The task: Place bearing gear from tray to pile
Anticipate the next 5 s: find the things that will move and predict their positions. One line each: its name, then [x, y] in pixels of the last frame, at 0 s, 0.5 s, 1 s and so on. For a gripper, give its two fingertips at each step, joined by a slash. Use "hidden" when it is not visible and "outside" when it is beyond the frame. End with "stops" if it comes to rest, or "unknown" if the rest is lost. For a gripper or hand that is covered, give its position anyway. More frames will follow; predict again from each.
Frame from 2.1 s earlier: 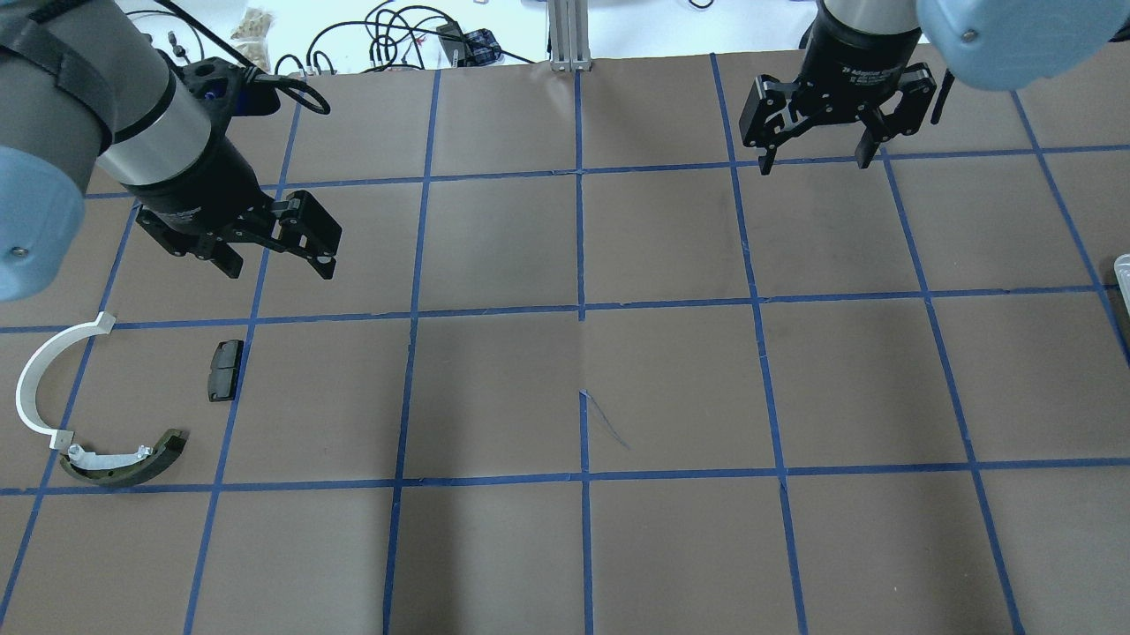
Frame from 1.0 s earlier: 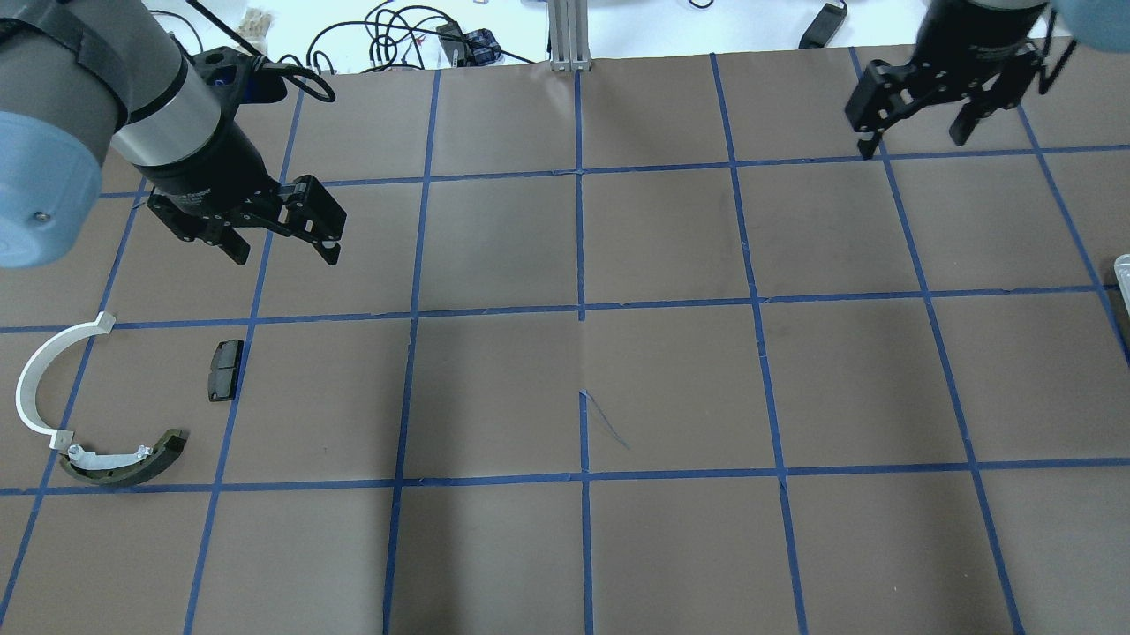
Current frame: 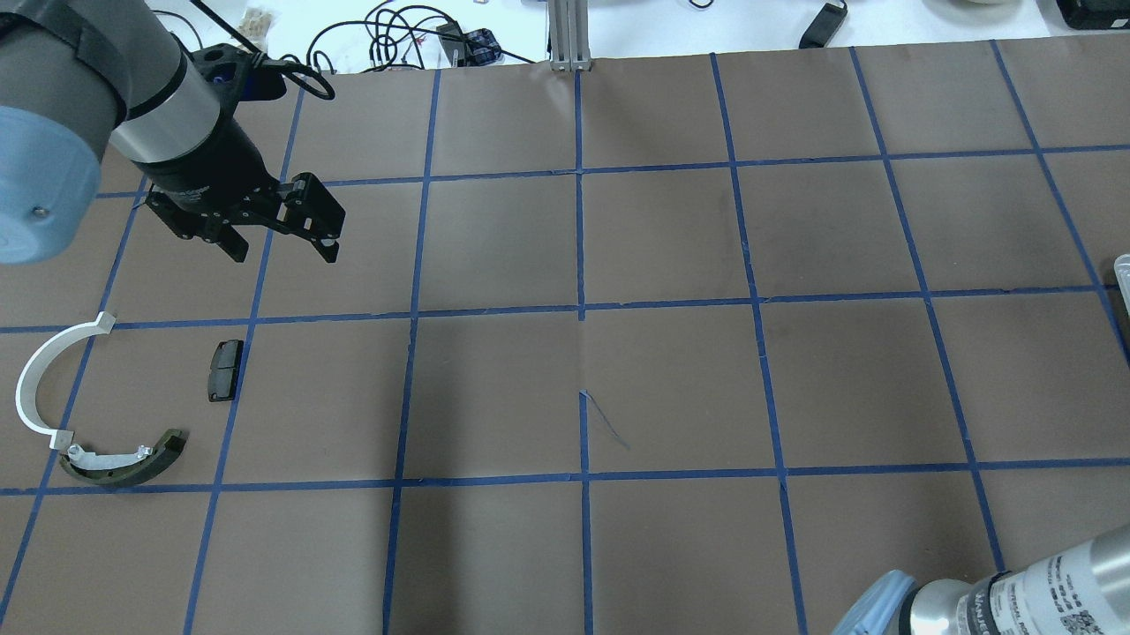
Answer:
small black bearing gear: hidden hidden hidden hidden hidden hidden hidden [1008, 224] [786, 251] [653, 291] [569, 334]
robot's right gripper: outside outside outside outside outside outside outside [1065, 226]/[1083, 222] [777, 245]/[794, 242] [582, 308]/[599, 307] [533, 337]/[558, 334]

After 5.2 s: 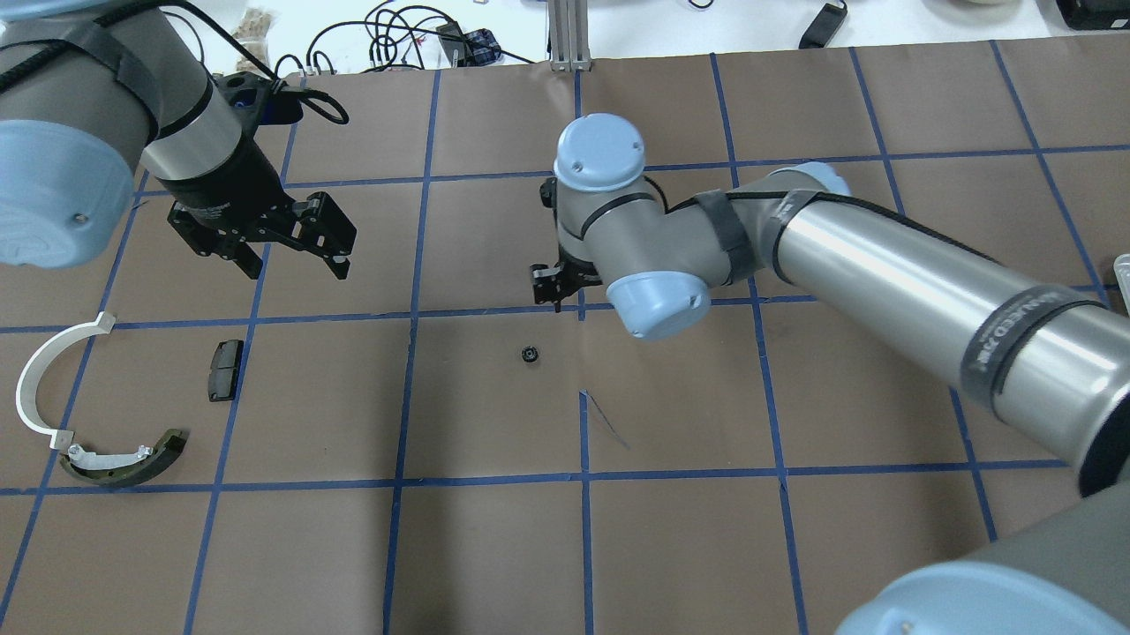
small black bearing gear: [530, 355] [530, 355] [530, 355] [530, 355] [530, 355] [530, 355] [527, 352] [523, 346] [456, 319] [341, 276] [224, 286]
robot's left gripper: [264, 272]/[343, 272] [317, 278]/[390, 279] [419, 288]/[488, 290] [477, 309]/[541, 311] [488, 339]/[549, 341] [494, 356]/[545, 358] [500, 359]/[543, 361] [513, 355]/[529, 356] [476, 313]/[492, 314] [341, 277]/[357, 277] [224, 286]/[240, 288]
robot's right gripper: [562, 307]/[612, 298] [769, 234]/[829, 209] [1011, 239]/[1055, 196] outside outside outside outside outside outside outside outside

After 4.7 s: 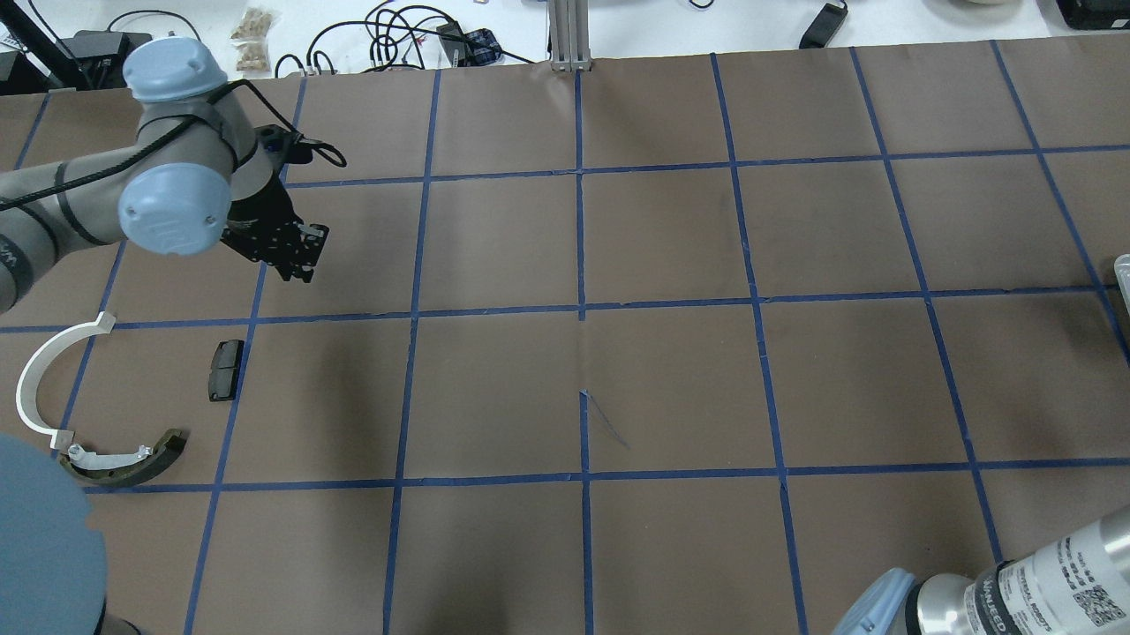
small black bearing gear: [297, 273] [195, 297] [158, 342] [164, 366] [164, 367] [164, 367] [164, 367] [164, 367] hidden hidden hidden
small black bearing gear: hidden hidden [851, 231] [657, 287] [553, 358] [540, 379] stops
robot's left gripper: [293, 277]/[309, 278] [186, 296]/[202, 299] [145, 345]/[160, 347] [151, 367]/[167, 369] [134, 359]/[178, 364] [147, 297]/[208, 305] [260, 260]/[326, 262] [395, 281]/[462, 280] [466, 312]/[531, 310] [499, 339]/[561, 338] [504, 363]/[562, 363]
robot's right gripper: outside outside [916, 233]/[927, 222] [670, 282]/[686, 276] [552, 359]/[569, 357] [558, 317]/[604, 315] [664, 197]/[743, 198] [757, 166]/[846, 169] [774, 169]/[866, 168] [797, 170]/[892, 160] [786, 168]/[881, 158]

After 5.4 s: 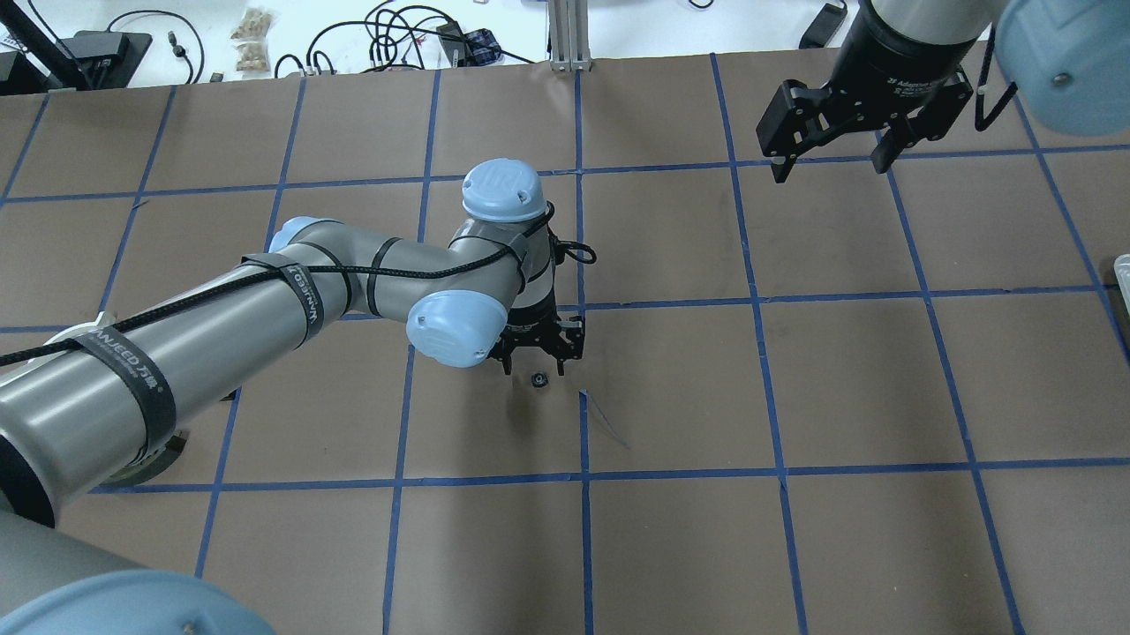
small black bearing gear: [540, 379] [538, 378] [526, 366] [426, 311] [315, 275] [193, 291] [130, 316] [129, 335] [134, 346] [139, 351] [141, 355]
robot's left gripper: [510, 370]/[559, 371] [519, 377]/[553, 377] [525, 369]/[541, 369] [457, 314]/[473, 315] [294, 271]/[309, 272] [161, 288]/[177, 291] [119, 316]/[134, 317] [121, 336]/[135, 337] [129, 346]/[143, 346] [134, 350]/[148, 351] [132, 355]/[146, 355]

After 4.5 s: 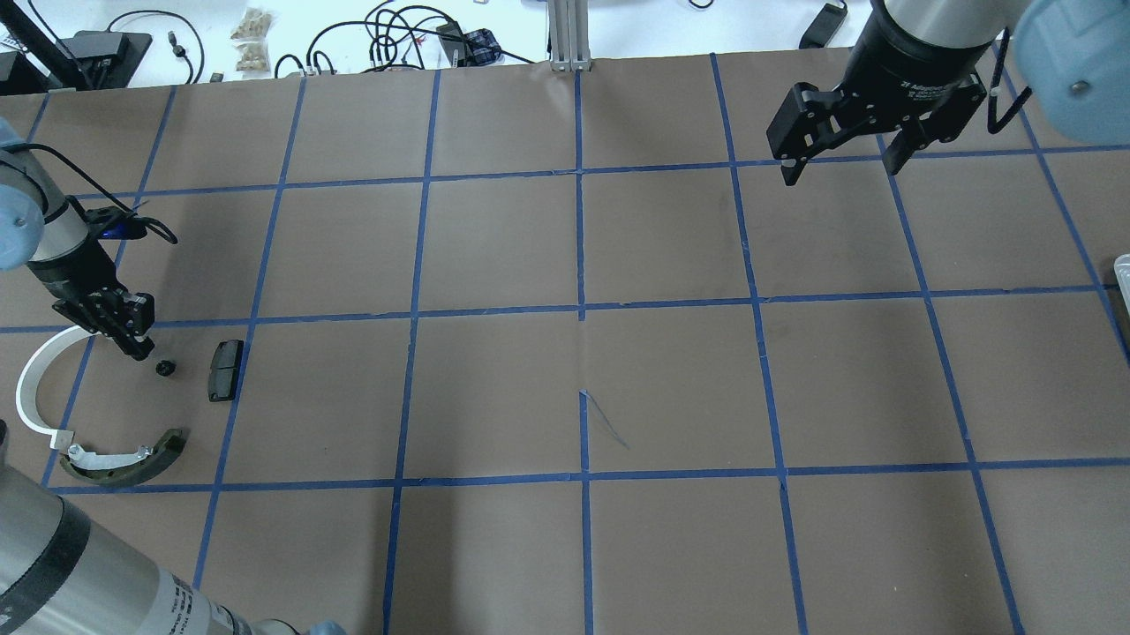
robot's left gripper: [134, 351]/[148, 351] [132, 355]/[146, 356] [134, 358]/[148, 359] [125, 349]/[156, 350] [104, 305]/[155, 303] [120, 198]/[192, 195] [203, 160]/[288, 163] [260, 199]/[347, 208] [261, 241]/[349, 249] [273, 271]/[361, 278] [268, 274]/[355, 283]

